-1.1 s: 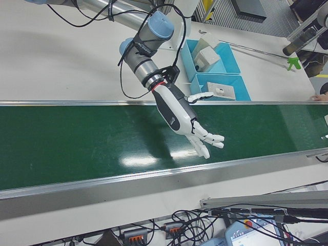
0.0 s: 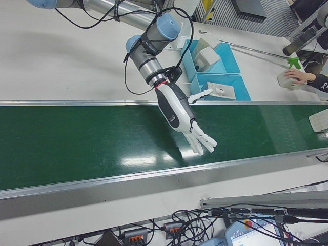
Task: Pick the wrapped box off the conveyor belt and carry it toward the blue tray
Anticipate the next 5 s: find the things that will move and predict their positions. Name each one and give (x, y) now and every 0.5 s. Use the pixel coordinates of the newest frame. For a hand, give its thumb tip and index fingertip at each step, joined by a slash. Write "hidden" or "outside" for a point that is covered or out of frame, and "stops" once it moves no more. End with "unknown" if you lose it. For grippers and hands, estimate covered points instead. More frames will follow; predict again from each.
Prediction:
plastic-wrapped white box: (322, 120) (318, 120) (315, 119) (309, 119) (304, 119) (297, 119) (289, 120) (284, 120) (276, 121) (267, 121) (258, 121)
small white printed carton: (291, 79) (295, 78) (299, 77) stops
white five-fingered robot hand: (212, 90)/(216, 145) (211, 90)/(216, 144) (211, 91)/(215, 143) (211, 91)/(216, 143) (211, 91)/(216, 142) (211, 90)/(217, 142) (211, 91)/(216, 142) (214, 90)/(222, 140) (214, 90)/(223, 140) (212, 92)/(220, 143) (209, 94)/(217, 145)
human hand: (292, 83)/(284, 75) (296, 85)/(298, 73) (301, 87)/(311, 70) (303, 81)/(305, 71) (305, 76)/(300, 72) (305, 75)/(300, 71) stops

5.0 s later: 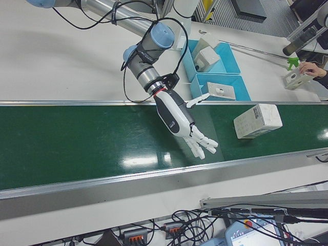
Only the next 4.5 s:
plastic-wrapped white box: (258, 121) (247, 122) (236, 122) (225, 122) (213, 122) (212, 119) (211, 116) (244, 96) (257, 81) (265, 68)
white five-fingered robot hand: (209, 94)/(217, 145) (207, 96)/(215, 146) (206, 97)/(213, 148) (206, 98)/(212, 148) (205, 99)/(213, 146) (205, 99)/(212, 139) (205, 100)/(212, 132) (245, 78)/(245, 115) (260, 64)/(258, 99) (268, 53)/(267, 85)

